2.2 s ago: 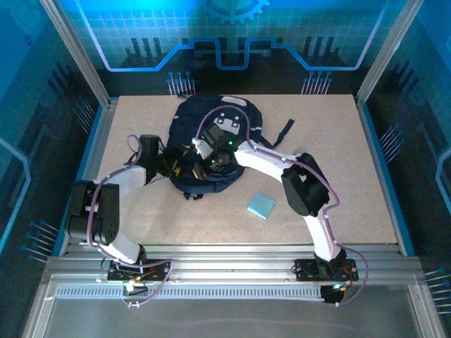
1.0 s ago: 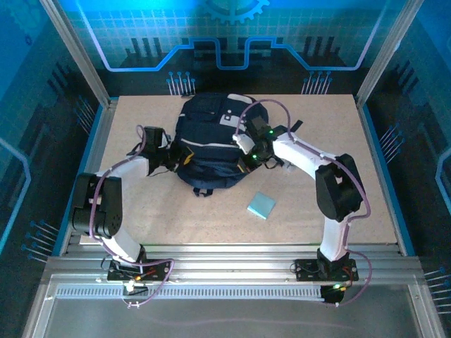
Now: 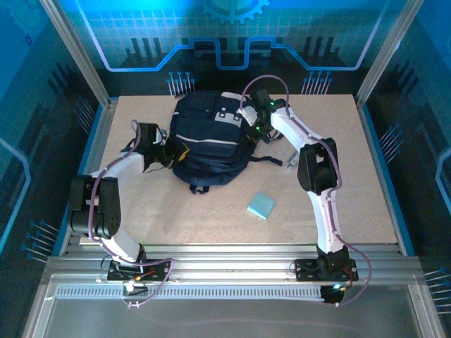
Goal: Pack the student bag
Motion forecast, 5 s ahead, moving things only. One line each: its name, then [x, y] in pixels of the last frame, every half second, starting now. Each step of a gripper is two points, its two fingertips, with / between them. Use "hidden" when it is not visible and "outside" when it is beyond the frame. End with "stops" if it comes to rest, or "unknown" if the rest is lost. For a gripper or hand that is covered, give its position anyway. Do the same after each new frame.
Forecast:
robot's left gripper: [185, 152]/[186, 151] [178, 155]/[179, 152] [174, 159]/[181, 147] [178, 166]/[185, 155] [182, 166]/[188, 155] [183, 166]/[192, 155] [199, 173]/[212, 167] [213, 174]/[227, 170] [218, 171]/[218, 171] [216, 170]/[216, 170] [201, 167]/[201, 167]
robot's right gripper: [254, 136]/[254, 136] [268, 137]/[279, 133] [228, 146]/[243, 140] [215, 152]/[232, 147] [213, 168]/[228, 164] [225, 156]/[236, 154] [222, 148]/[233, 149] [227, 148]/[232, 149] [229, 148]/[229, 148] [230, 146]/[230, 147] [231, 143]/[232, 143]

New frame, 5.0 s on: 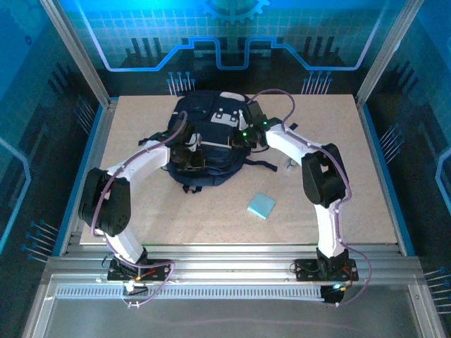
navy blue backpack: [211, 137] [208, 141] [205, 145] [203, 147] [202, 145] stops
robot's left gripper: [200, 167]/[200, 167] [218, 173]/[218, 173] [231, 173]/[231, 173] [224, 177]/[224, 177] [191, 182]/[191, 182] [181, 176]/[181, 176] [163, 170]/[173, 165] [180, 154]/[198, 152] [205, 153]/[223, 157] [206, 157]/[224, 165] [214, 160]/[214, 160]
robot's right gripper: [232, 143]/[232, 143] [233, 132]/[239, 132] [243, 142]/[255, 147] [240, 150]/[240, 151] [240, 140]/[240, 140] [239, 141]/[239, 141] [238, 139]/[238, 139] [247, 129]/[269, 134] [270, 183]/[294, 189] [266, 196]/[290, 203] [254, 200]/[277, 208]

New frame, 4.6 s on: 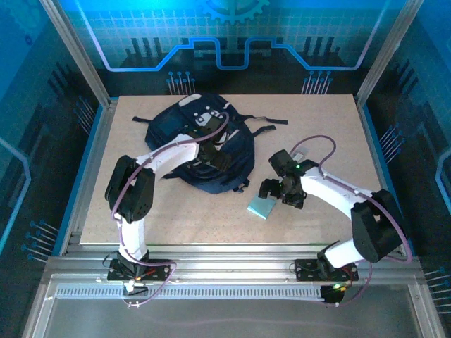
light blue sticky note pad: [261, 206] [262, 205] [263, 205] [264, 205] [250, 177] [237, 149] [229, 146] [227, 148] stops
small grey and white eraser: [295, 161] [295, 161] [295, 161] [295, 161] [295, 161] [295, 161] [295, 161] [295, 161] [295, 161] [295, 161] [281, 158]
robot's left gripper: [205, 158]/[223, 165] [215, 159]/[215, 159] [211, 147]/[211, 147] [214, 142]/[214, 142] [217, 141]/[217, 141] [219, 139]/[219, 139] [218, 139]/[218, 139] [219, 141]/[219, 141] stops
robot's right gripper: [265, 196]/[289, 204] [252, 200]/[276, 208] [250, 198]/[273, 207] [257, 201]/[272, 206] [255, 177]/[271, 180] [232, 137]/[247, 141] [227, 141]/[239, 147] [227, 140]/[234, 144] [282, 141]/[304, 151] [285, 155]/[306, 163] [290, 160]/[299, 164]

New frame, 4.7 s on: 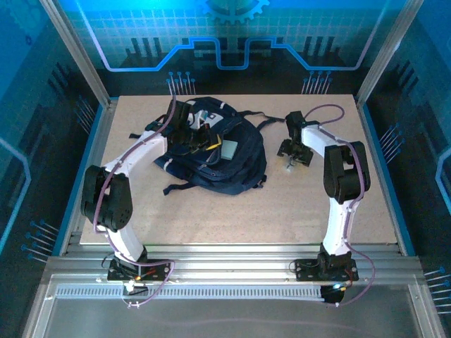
small grey and white eraser: [295, 161] [271, 156] [248, 152] [231, 148] hidden hidden hidden hidden hidden hidden hidden
robot's left gripper: [219, 143]/[219, 143] [219, 143]/[219, 143] [220, 142]/[220, 142] [219, 140]/[219, 140] [220, 139]/[220, 139] [234, 144]/[238, 140] [198, 138]/[206, 129] [188, 169]/[196, 160] [190, 170]/[198, 160] [190, 167]/[197, 158] [187, 164]/[194, 154]
robot's right gripper: [285, 156]/[301, 163] [291, 157]/[301, 161] [248, 149]/[258, 153] [222, 137]/[234, 146] [217, 135]/[222, 139] [244, 146]/[257, 152] [232, 182]/[246, 183] [216, 175]/[230, 177] [221, 174]/[231, 176] [223, 172]/[236, 174] [233, 168]/[233, 168]

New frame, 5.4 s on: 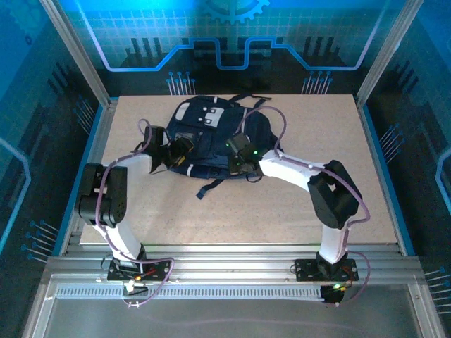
navy blue backpack: [221, 139] [220, 135] [219, 136] [219, 136] [219, 136] [221, 137] [222, 138] [221, 141] [219, 145] [216, 149] [227, 152]
robot's left gripper: [183, 156]/[190, 147] [179, 146]/[187, 137] [178, 147]/[186, 137] [194, 166]/[201, 155] [196, 167]/[202, 156] [200, 168]/[207, 157] [209, 167]/[213, 160] [212, 161]/[212, 161] [207, 165]/[207, 165] [188, 160]/[188, 160] [177, 149]/[189, 135]
robot's right gripper: [238, 165]/[239, 165] [251, 171]/[251, 171] [237, 166]/[247, 164] [230, 165]/[241, 165] [237, 166]/[238, 166] [234, 166]/[234, 166] [223, 171]/[224, 171] [240, 172]/[240, 172] [268, 149]/[269, 149] [261, 156]/[262, 156] [241, 182]/[241, 182]

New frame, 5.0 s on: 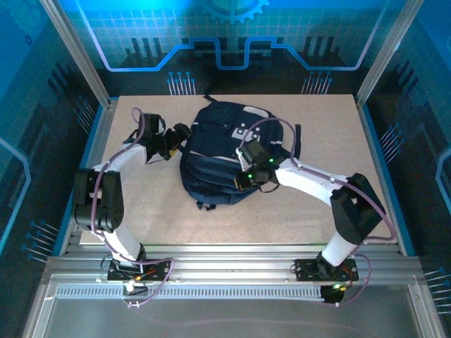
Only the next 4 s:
navy blue backpack: [228, 152] [221, 146] [223, 146] [225, 146] stops
robot's left gripper: [176, 149]/[189, 134] [175, 175]/[188, 157] [191, 171]/[195, 165] [196, 168]/[196, 168] [188, 166]/[198, 155] [139, 149]/[162, 140] [136, 150]/[161, 146] [133, 153]/[157, 148] [139, 164]/[162, 160]
robot's right gripper: [239, 183]/[240, 183] [207, 175]/[208, 175] [211, 180]/[211, 180] [236, 175]/[236, 175] [249, 159]/[257, 156] [299, 158]/[317, 158] [298, 162]/[322, 161] [297, 158]/[321, 158] [297, 157]/[321, 157]

